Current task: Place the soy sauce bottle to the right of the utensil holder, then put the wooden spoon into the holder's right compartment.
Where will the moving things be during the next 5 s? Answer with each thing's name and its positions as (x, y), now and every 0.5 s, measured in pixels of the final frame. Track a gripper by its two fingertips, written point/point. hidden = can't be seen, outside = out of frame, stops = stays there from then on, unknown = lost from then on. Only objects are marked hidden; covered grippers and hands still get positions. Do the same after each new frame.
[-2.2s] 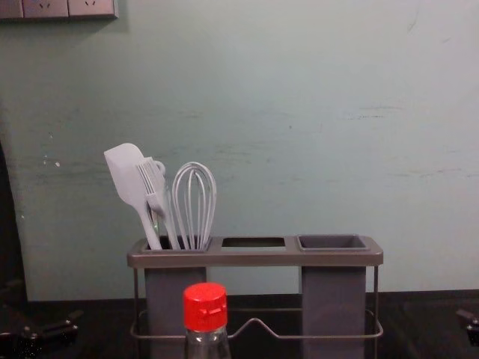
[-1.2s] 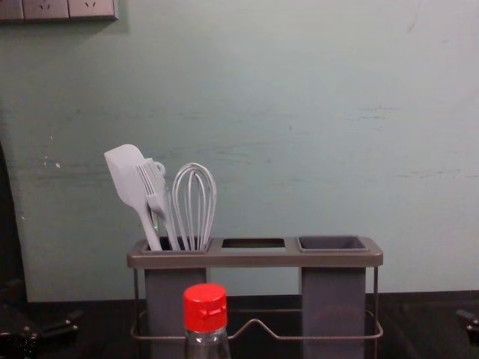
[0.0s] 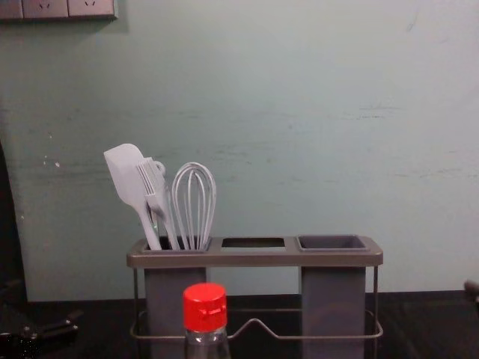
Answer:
robot's right gripper: (469, 299)/outside outside outside (403, 342)/(423, 289) (293, 358)/(326, 303) outside/(269, 306) (182, 354)/(231, 300) (159, 349)/(212, 294) (159, 350)/(211, 296) (170, 335)/(200, 304) (177, 330)/(197, 309)

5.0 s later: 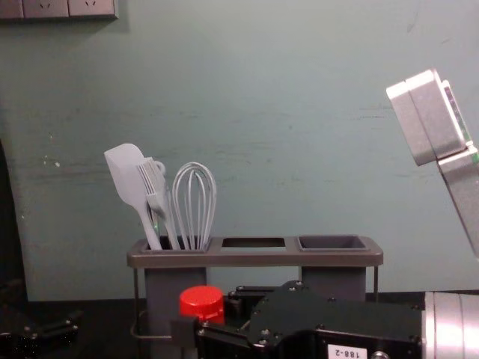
soy sauce bottle with red cap: (203, 328) (287, 319) (372, 309) (430, 300) (450, 292) (454, 289) (437, 292) (431, 295) (427, 297) stops
robot's right gripper: (177, 330)/(197, 309) (189, 292)/(209, 272) (302, 269)/(317, 253) (436, 258)/(449, 244) (460, 230)/(475, 219) (437, 232)/(452, 223) (422, 238)/(438, 229) (416, 242)/(432, 233) (413, 247)/(429, 238) (412, 247)/(428, 238) (403, 252)/(437, 233)

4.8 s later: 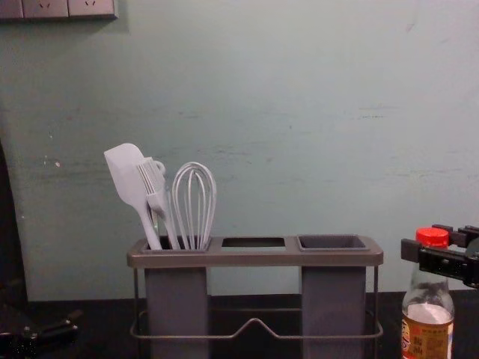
robot's right gripper: (406, 249)/(433, 235) (401, 254)/(441, 232) (405, 230)/(446, 207) (427, 193)/(472, 166) (442, 169)/outside (360, 217)/(409, 181) outside/(347, 338) outside outside outside outside

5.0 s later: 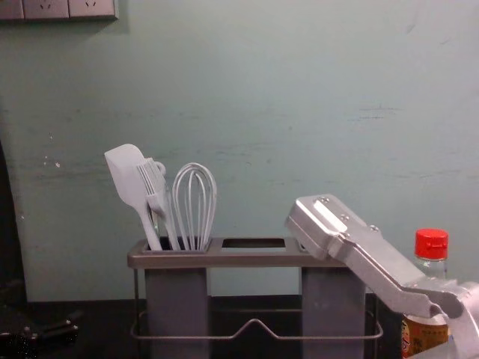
wooden spoon: hidden hidden hidden hidden hidden hidden hidden hidden (356, 162) (330, 132) (307, 137)
robot's right gripper: outside outside outside outside outside outside outside (258, 276)/(311, 251) (272, 106)/(327, 91) (258, 65)/(312, 49) (244, 88)/(294, 69)

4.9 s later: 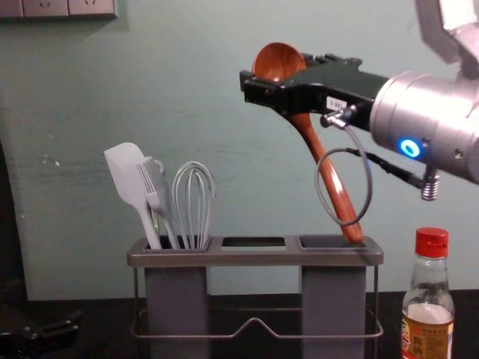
wooden spoon: (308, 135) (303, 144) (303, 161) (309, 169) (323, 180) (335, 196) (346, 213) (346, 228) (338, 239) (337, 243) (324, 243)
robot's right gripper: (246, 81)/(296, 63) (244, 94)/(292, 75) (245, 106)/(292, 87) (251, 125)/(298, 106) (270, 131)/(317, 110) (293, 151)/(339, 130) (311, 171)/(356, 152) (311, 182)/(356, 165) (305, 194)/(350, 176) (305, 201)/(349, 184) (301, 202)/(354, 181)

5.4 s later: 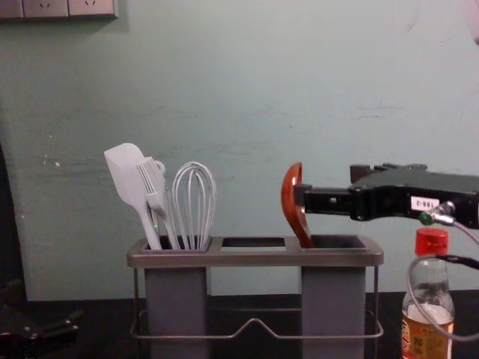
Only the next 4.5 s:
robot's right gripper: (299, 196)/(353, 175) (312, 166)/(370, 144) (350, 158)/(411, 135) (386, 190)/(446, 160) (405, 279)/(460, 224) outside/(453, 300) outside/(475, 351) outside outside outside

